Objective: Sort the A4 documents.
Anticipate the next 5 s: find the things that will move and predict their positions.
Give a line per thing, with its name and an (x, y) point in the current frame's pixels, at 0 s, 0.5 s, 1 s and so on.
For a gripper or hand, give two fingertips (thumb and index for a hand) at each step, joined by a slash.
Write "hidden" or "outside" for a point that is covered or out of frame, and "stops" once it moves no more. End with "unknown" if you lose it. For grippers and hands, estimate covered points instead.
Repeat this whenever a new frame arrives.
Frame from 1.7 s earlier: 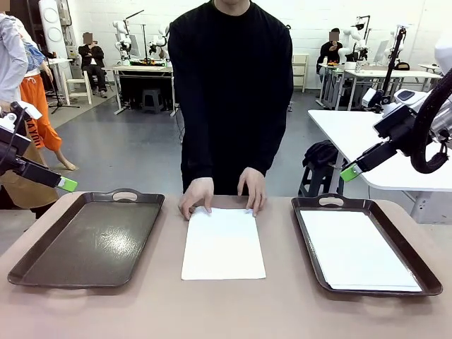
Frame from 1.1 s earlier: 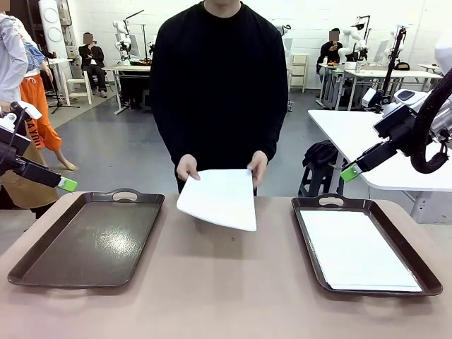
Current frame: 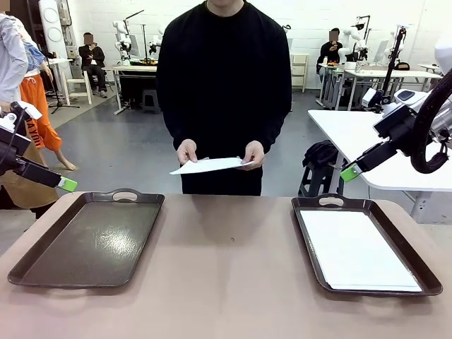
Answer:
white A4 sheet: (213, 165) (218, 173) (222, 176) (226, 175) (230, 175) (233, 176) (230, 176) (226, 175) stops
hand on the left: (196, 161)/(188, 166) (147, 180)/(136, 191) (129, 187)/(116, 200) (131, 185)/(117, 198) (132, 183)/(118, 197) stops
hand on the right: (242, 163)/(247, 168) (244, 167)/(252, 170) (247, 167)/(256, 170) (250, 164)/(259, 168) (252, 162)/(262, 166) (254, 162)/(265, 166) (251, 162)/(262, 166) (250, 161)/(260, 165) stops
robot's left gripper: (74, 187)/(59, 179) (74, 187)/(59, 179) (74, 187)/(59, 179) (74, 187)/(59, 179) (74, 187)/(59, 179) (119, 176)/(106, 179) (177, 161)/(166, 175) (192, 155)/(183, 174) (204, 164)/(198, 184) (209, 159)/(206, 180) (209, 166)/(208, 177)

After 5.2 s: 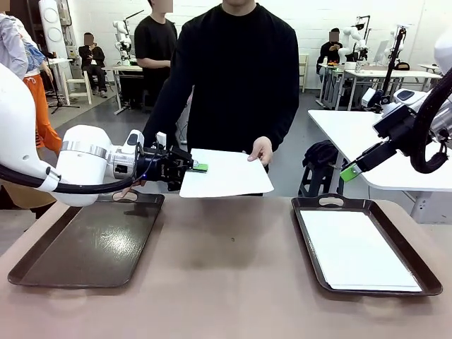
white A4 sheet: (225, 173) (223, 175) (223, 182) (211, 187) (210, 189) (196, 201) (172, 216) (142, 231) (120, 236) (109, 236) (106, 235)
hand on the right: (249, 160)/(259, 163) (248, 160)/(259, 163) (253, 158)/(259, 166) (255, 174)/(261, 178) (264, 184)/(268, 186) (265, 186)/(269, 189) stops
robot's left gripper: (209, 169)/(209, 175) (208, 171)/(208, 171) (208, 171)/(208, 171) (208, 171)/(208, 171) (208, 171)/(208, 171) (207, 177)/(207, 177) (169, 196)/(169, 196) (140, 217)/(140, 217) (113, 226)/(113, 226) (101, 225)/(100, 226) (96, 223)/(95, 223)

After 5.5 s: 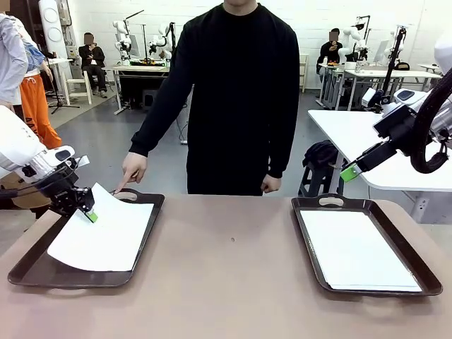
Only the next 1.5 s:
hand on the left: (130, 180)/(114, 194) (127, 178)/(112, 191) (171, 170)/(164, 175) (183, 180)/(178, 181)
robot's left gripper: (98, 220)/(87, 224) (98, 214)/(76, 220) (97, 210)/(73, 215) (101, 210)/(77, 217)

